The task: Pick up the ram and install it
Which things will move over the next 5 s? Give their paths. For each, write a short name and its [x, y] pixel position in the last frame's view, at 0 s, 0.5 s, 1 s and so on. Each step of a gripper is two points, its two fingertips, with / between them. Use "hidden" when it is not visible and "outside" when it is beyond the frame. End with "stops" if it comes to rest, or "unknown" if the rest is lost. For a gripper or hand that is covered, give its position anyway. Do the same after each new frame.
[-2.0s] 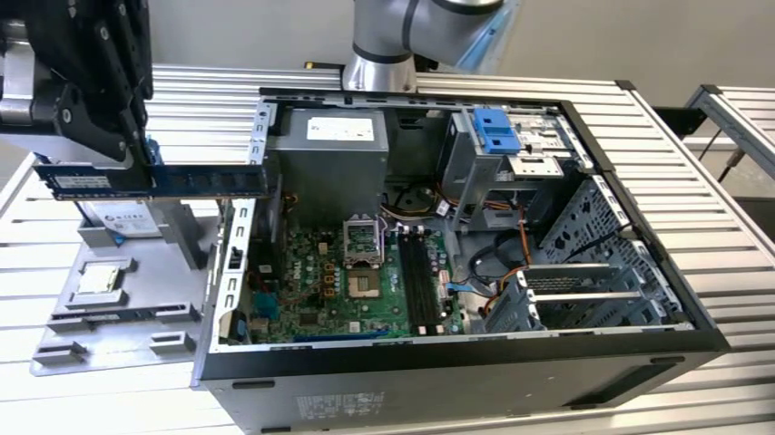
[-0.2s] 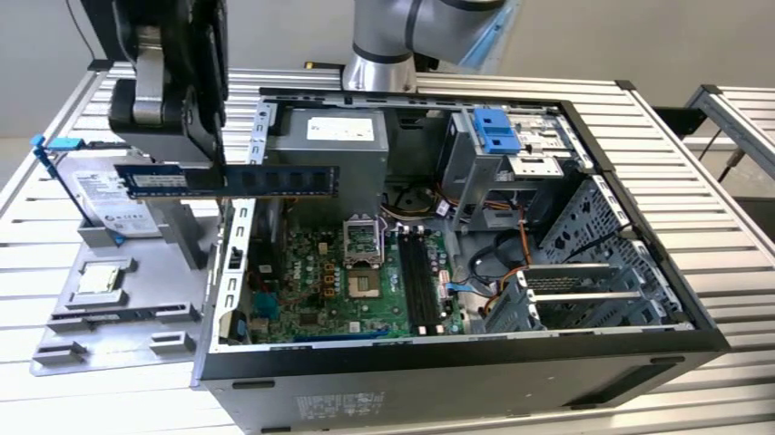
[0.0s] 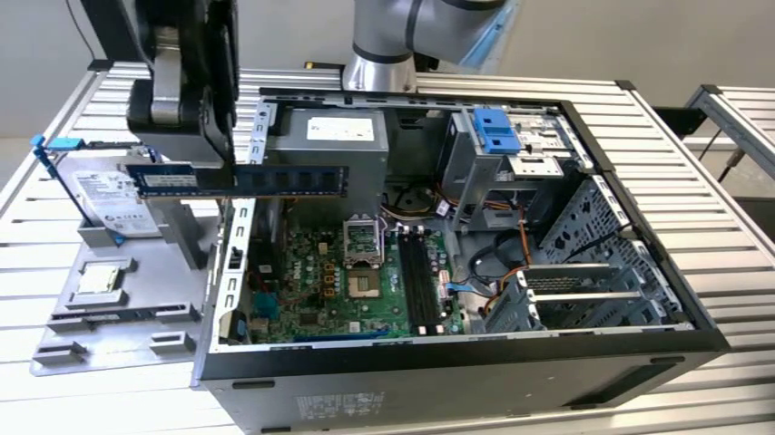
blue RAM stick: [237, 181] [268, 180] [300, 179] [327, 179] [351, 179] [372, 179] [391, 179] [408, 180] [426, 180] [443, 180] [461, 180]
black robot gripper: [217, 188]/[219, 182] [250, 188]/[251, 182] [282, 187]/[284, 181] [311, 186]/[312, 180] [335, 186]/[335, 180] [358, 186]/[358, 180] [378, 186]/[377, 180] [396, 186]/[395, 180] [414, 186]/[412, 180] [432, 187]/[430, 181] [450, 187]/[448, 181]

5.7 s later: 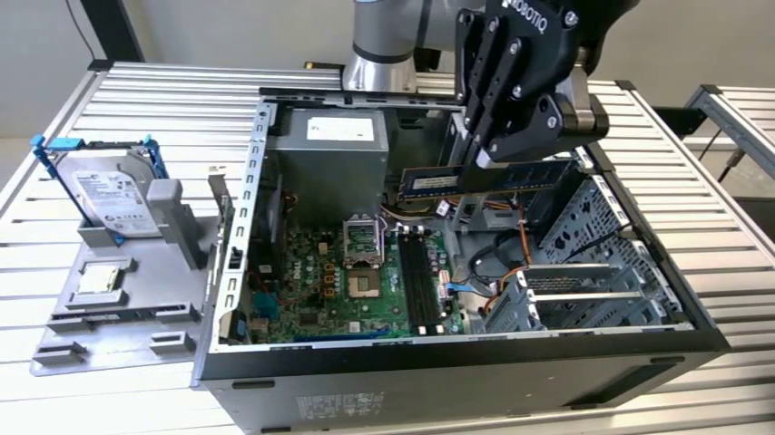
blue RAM stick: [486, 180] [489, 173] [487, 164] [489, 154] [487, 155] [484, 159] [480, 160] [476, 160] [472, 161] [469, 163] [466, 165]
black robot gripper: [475, 187]/[472, 181] [478, 180]/[476, 174] [477, 171]/[474, 165] [478, 160]/[476, 155] [475, 161]/[474, 156] [472, 165]/[470, 160] [468, 166]/[467, 162] [465, 166]/[464, 161] [461, 166]/[460, 161] [458, 168]/[457, 163] [455, 170]/[453, 165]

